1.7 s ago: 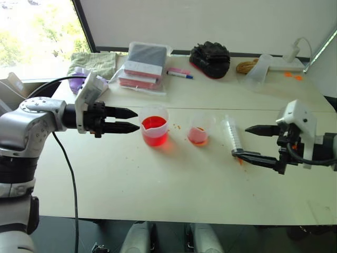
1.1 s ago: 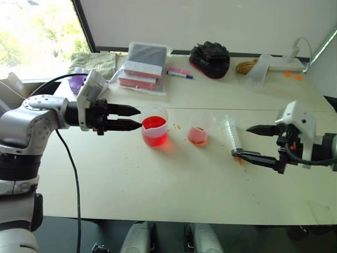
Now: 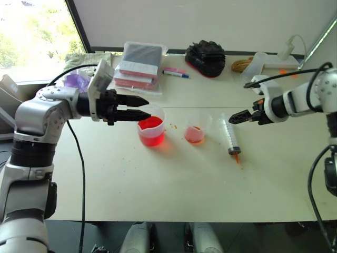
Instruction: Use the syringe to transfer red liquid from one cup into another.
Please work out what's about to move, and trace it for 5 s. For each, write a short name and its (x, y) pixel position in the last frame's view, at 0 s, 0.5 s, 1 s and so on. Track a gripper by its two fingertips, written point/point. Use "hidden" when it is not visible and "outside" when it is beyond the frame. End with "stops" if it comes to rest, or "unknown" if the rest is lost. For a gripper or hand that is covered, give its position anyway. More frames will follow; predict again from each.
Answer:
clear plastic syringe with orange tip: (230, 135) (230, 135) (230, 135) (237, 115) (189, 55) (152, 73) (145, 91) (144, 102) (144, 103) stops
left gripper: (151, 115)/(149, 103) (150, 116)/(147, 103) (149, 116)/(146, 103) (144, 91)/(140, 79) (129, 51)/(123, 40) (114, 31)/(107, 21) (124, 53)/(118, 42) (138, 80)/(132, 69) (143, 90)/(137, 79) (150, 91)/(145, 83) (151, 88)/(148, 84)
right gripper: (229, 121)/(232, 118) (221, 131)/(232, 126) (220, 137)/(233, 132) (230, 117)/(241, 113) (179, 64)/(196, 55) (142, 83)/(159, 75) (137, 100)/(152, 92) (137, 110)/(151, 102) (137, 110)/(151, 103) stops

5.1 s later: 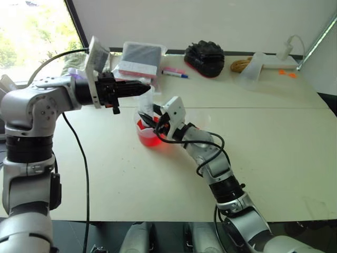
clear plastic syringe with orange tip: (146, 105) (147, 104) (148, 103) (148, 101) (149, 101) (149, 102) (151, 96) (154, 87) (156, 77) (175, 70) (192, 79)
left gripper: (151, 87)/(148, 84) (151, 84)/(149, 81) (152, 80)/(150, 78) (153, 77)/(151, 75) (154, 77)/(151, 75) (154, 78)/(151, 75) (145, 78)/(142, 74) (132, 76)/(128, 71) (119, 75)/(113, 69) (142, 73)/(138, 65) (175, 72)/(173, 64)
right gripper: (138, 112)/(152, 104) (139, 112)/(153, 104) (140, 111)/(154, 105) (141, 111)/(155, 105) (141, 111)/(155, 104) (142, 112)/(156, 105) (143, 108)/(158, 101) (146, 100)/(161, 92) (148, 92)/(164, 84) (165, 85)/(182, 79) (181, 91)/(198, 86)

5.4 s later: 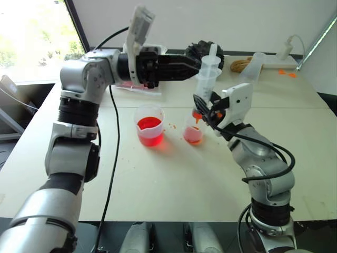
clear plastic syringe with orange tip: (205, 86) (205, 88) (205, 91) (205, 93) (204, 95) (205, 96) (207, 96) (211, 88) (226, 82) (243, 102) (240, 134)
left gripper: (202, 71)/(201, 63) (208, 70)/(206, 62) (215, 70)/(211, 61) (216, 70)/(213, 65) (215, 74)/(213, 71) (214, 79)/(211, 74) (213, 85)/(210, 75) (184, 83)/(181, 74) (155, 97)/(152, 87) (152, 121)/(150, 110) (153, 121)/(150, 109)
right gripper: (193, 95)/(211, 92) (193, 97)/(211, 94) (193, 99)/(211, 96) (193, 100)/(211, 97) (193, 101)/(210, 98) (193, 102)/(211, 98) (195, 101)/(213, 98) (199, 94)/(218, 92) (216, 86)/(232, 84) (234, 105)/(247, 100) (229, 137)/(242, 131)

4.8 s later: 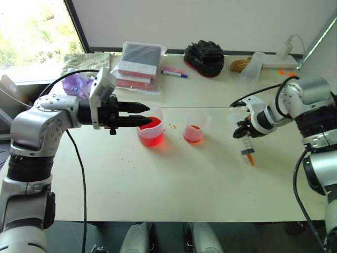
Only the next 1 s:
clear plastic syringe with orange tip: (242, 133) (236, 136) (234, 136)
left gripper: (153, 120)/(150, 109) (153, 122)/(151, 110) (152, 130)/(149, 119)
right gripper: (234, 137)/(245, 131) (222, 137)/(238, 131) (230, 127)/(236, 123)

